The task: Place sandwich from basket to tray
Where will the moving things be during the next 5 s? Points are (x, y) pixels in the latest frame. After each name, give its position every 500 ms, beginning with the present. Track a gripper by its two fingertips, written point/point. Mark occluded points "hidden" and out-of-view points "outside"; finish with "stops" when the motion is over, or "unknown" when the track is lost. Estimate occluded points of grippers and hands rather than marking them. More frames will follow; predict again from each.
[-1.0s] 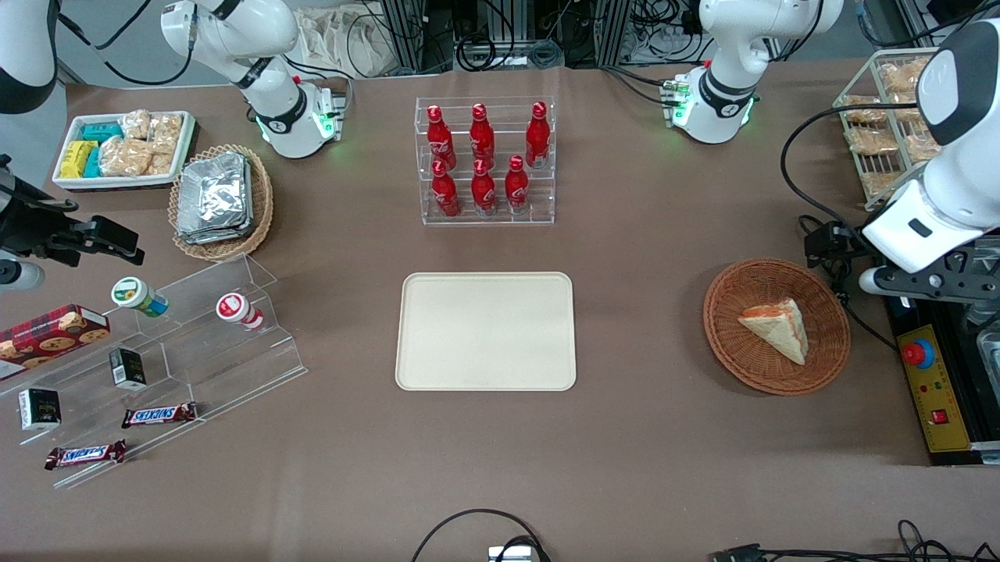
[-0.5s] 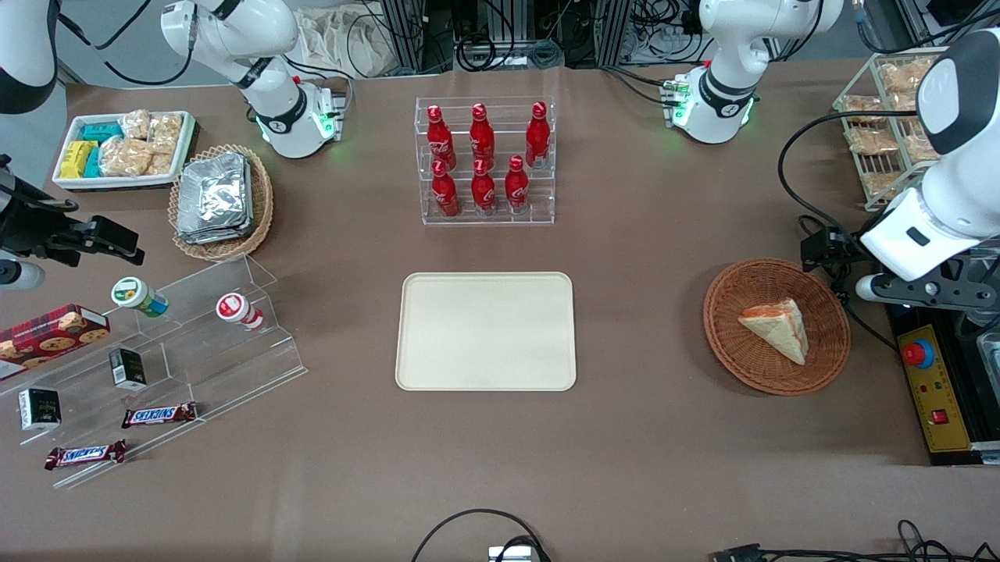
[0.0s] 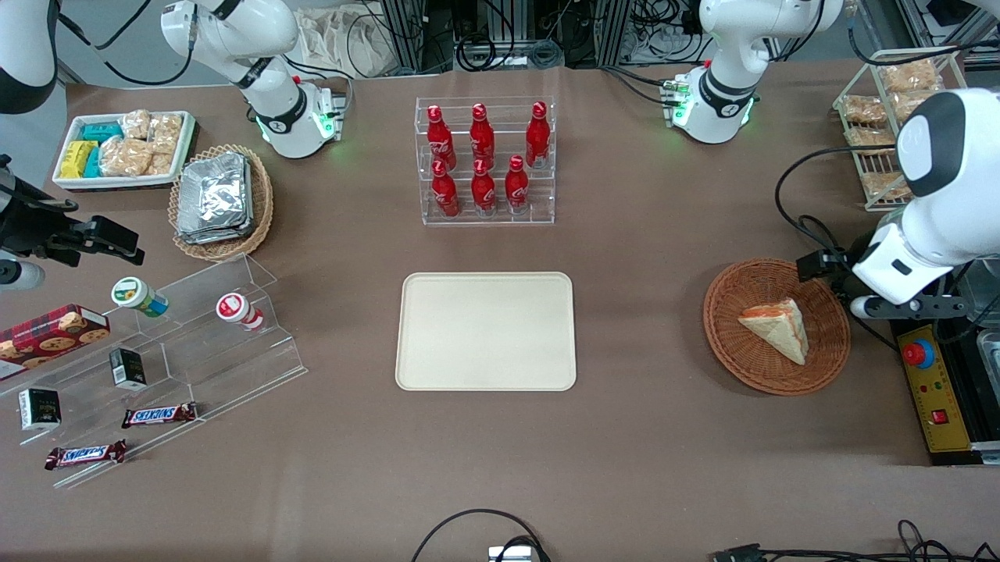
triangular sandwich: (778, 329) (778, 329) (778, 329) (778, 329) (779, 329) (794, 325) (781, 316) (701, 303) (597, 305) (545, 328) (534, 347)
gripper: (802, 277)/(857, 276) (786, 302)/(830, 290) (780, 314)/(816, 292) (780, 317)/(811, 292) (775, 329)/(801, 302) (793, 329)/(802, 319) (815, 309)/(822, 305) (707, 293)/(716, 292) (589, 302)/(596, 303) (549, 335)/(556, 335) (533, 343)/(552, 342)

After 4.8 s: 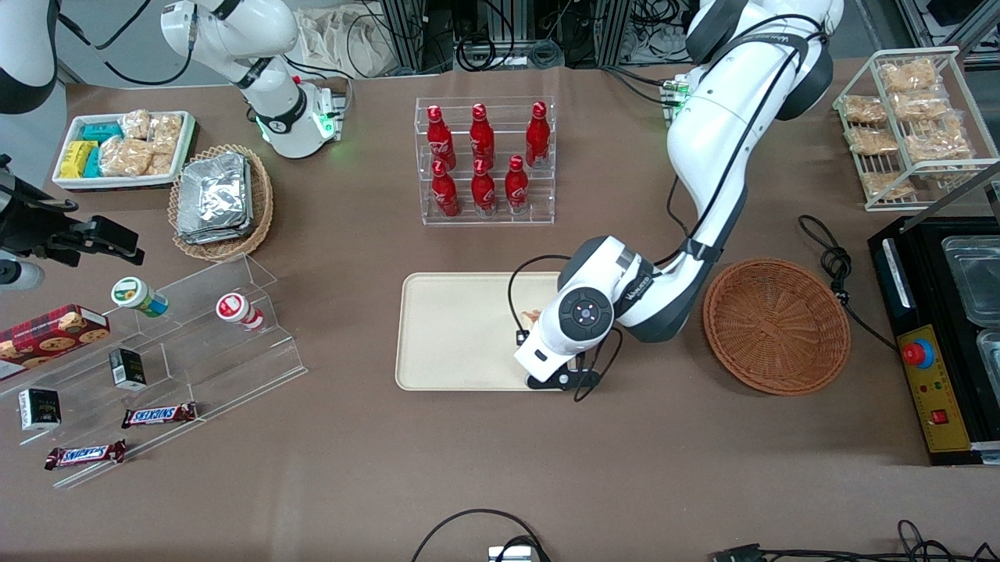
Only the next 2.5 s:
gripper: (541, 343)/(549, 343) (529, 347)/(568, 344) (589, 341)/(637, 332) (653, 314)/(704, 307) (753, 316)/(808, 307) (777, 290)/(832, 289)

